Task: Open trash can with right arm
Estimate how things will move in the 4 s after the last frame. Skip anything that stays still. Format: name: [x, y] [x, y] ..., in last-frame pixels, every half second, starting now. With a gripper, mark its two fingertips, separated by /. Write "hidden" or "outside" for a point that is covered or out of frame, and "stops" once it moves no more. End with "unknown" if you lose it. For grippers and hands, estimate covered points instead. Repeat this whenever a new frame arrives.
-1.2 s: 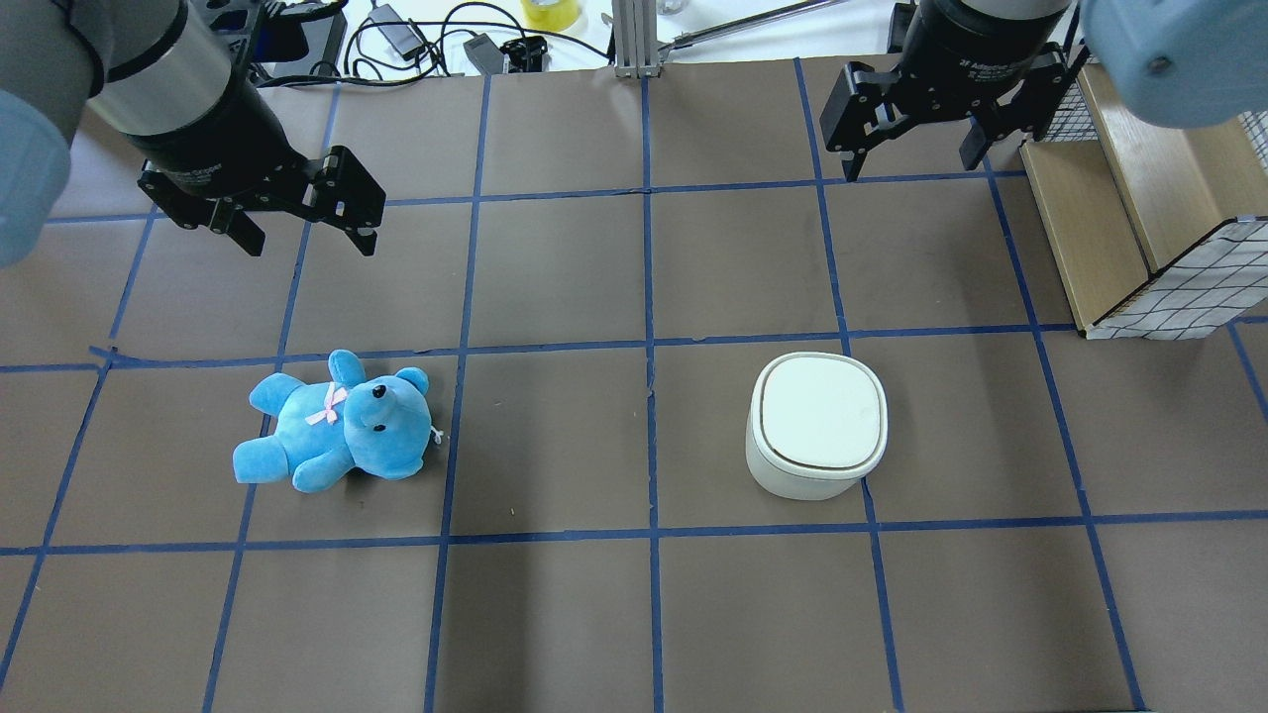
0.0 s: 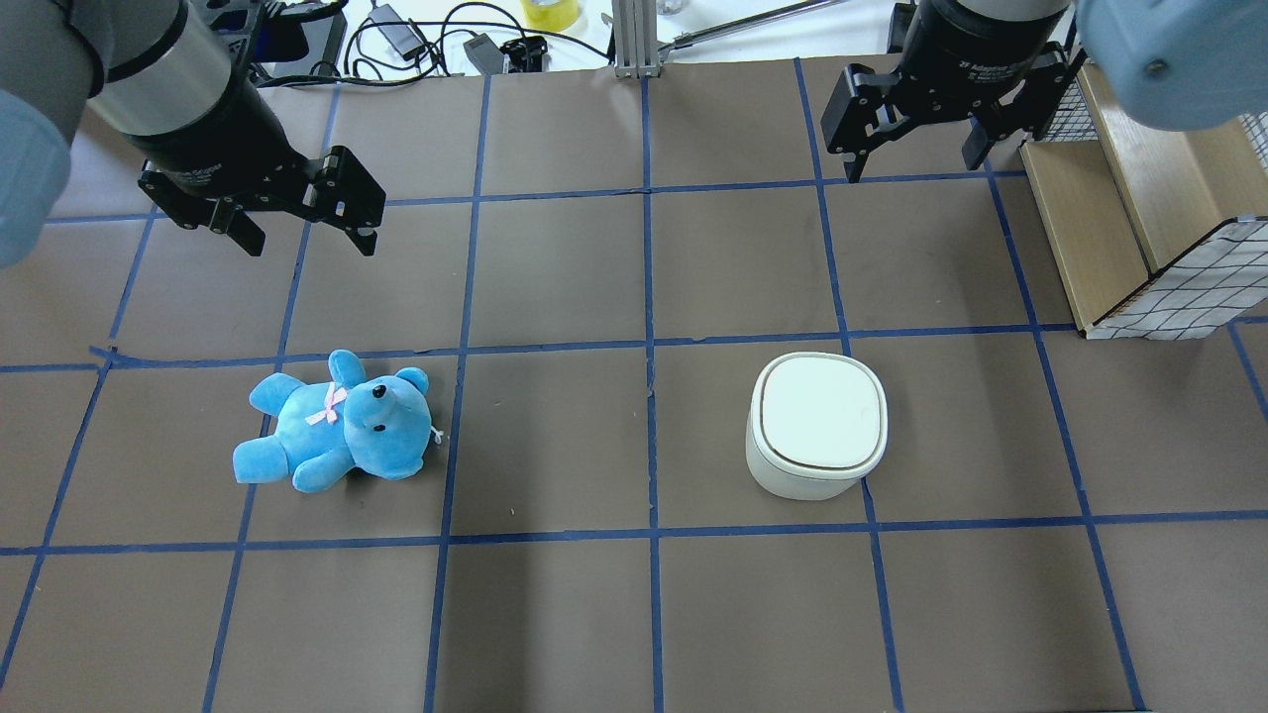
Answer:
robot's right gripper: [856, 172]/[966, 160] [850, 179]/[955, 168] [815, 314]/[832, 313] [829, 400]/[830, 400] [832, 421]/[832, 421] [818, 322]/[849, 317] [807, 197]/[911, 186] [830, 167]/[934, 155] [839, 186]/[946, 176]

